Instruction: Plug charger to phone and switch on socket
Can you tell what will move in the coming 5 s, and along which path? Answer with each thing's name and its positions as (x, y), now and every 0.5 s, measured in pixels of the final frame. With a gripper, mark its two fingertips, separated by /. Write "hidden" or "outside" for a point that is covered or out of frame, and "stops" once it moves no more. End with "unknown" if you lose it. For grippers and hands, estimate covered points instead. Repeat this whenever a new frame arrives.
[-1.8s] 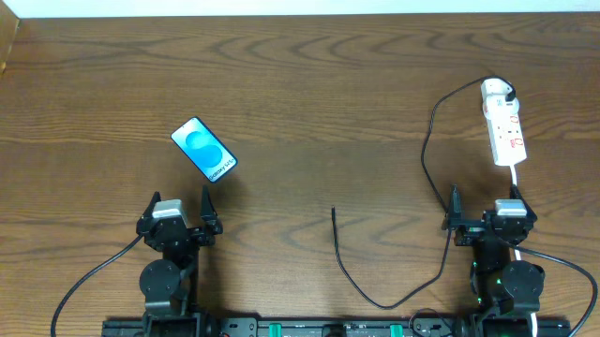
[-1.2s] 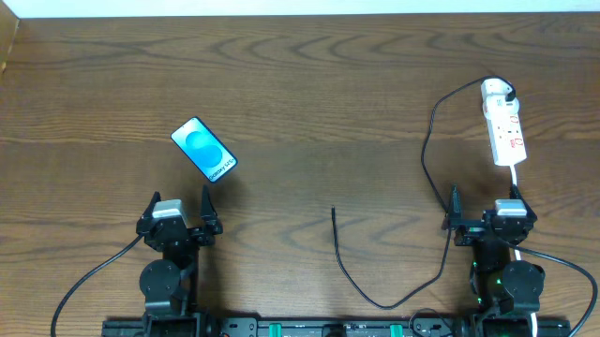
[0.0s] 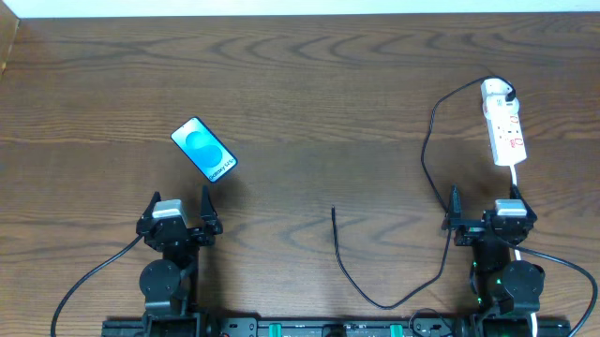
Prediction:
robot's left gripper: (161, 194)/(205, 188) (161, 194)/(205, 188) (161, 194)/(205, 188) (161, 194)/(205, 188) (161, 193)/(205, 188) (155, 189)/(201, 184) (145, 161)/(193, 156) (145, 117)/(191, 106) (163, 121)/(197, 111) (157, 137)/(199, 113) (172, 160)/(210, 137)

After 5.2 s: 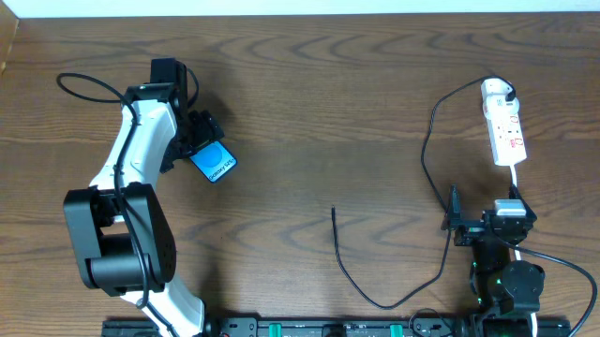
robot's left gripper: (173, 162)/(211, 140) (173, 163)/(211, 140) (174, 167)/(211, 145) (179, 166)/(218, 145) (180, 166)/(217, 144) (180, 166)/(217, 144) (180, 167)/(217, 144) (180, 167)/(217, 144) (180, 168)/(217, 144) (186, 165)/(220, 142) (188, 165)/(221, 142)

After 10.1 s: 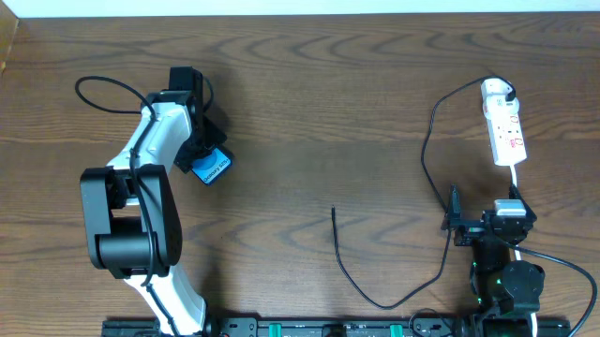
blue-screen smartphone: (200, 152) (198, 162) (195, 168) (200, 166) (204, 163) stops
robot's left gripper: (190, 163)/(212, 145) (200, 160)/(205, 156) (202, 160)/(203, 160) (189, 170)/(213, 150) (187, 173)/(215, 150) (184, 168)/(209, 139) (187, 172)/(205, 139) (190, 179)/(208, 147) stops

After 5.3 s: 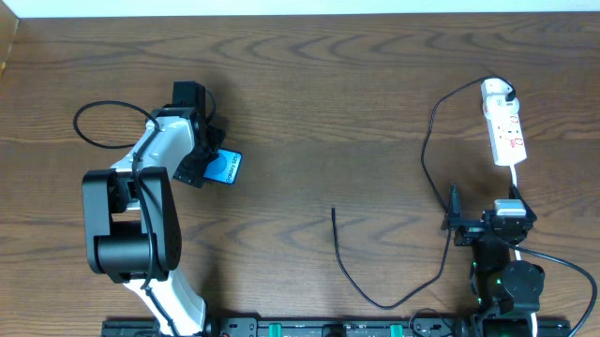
robot's left gripper: (196, 179)/(211, 147) (196, 182)/(212, 149) (193, 180)/(217, 152) (189, 171)/(221, 153) (188, 164)/(223, 153) (190, 173)/(221, 153) stops

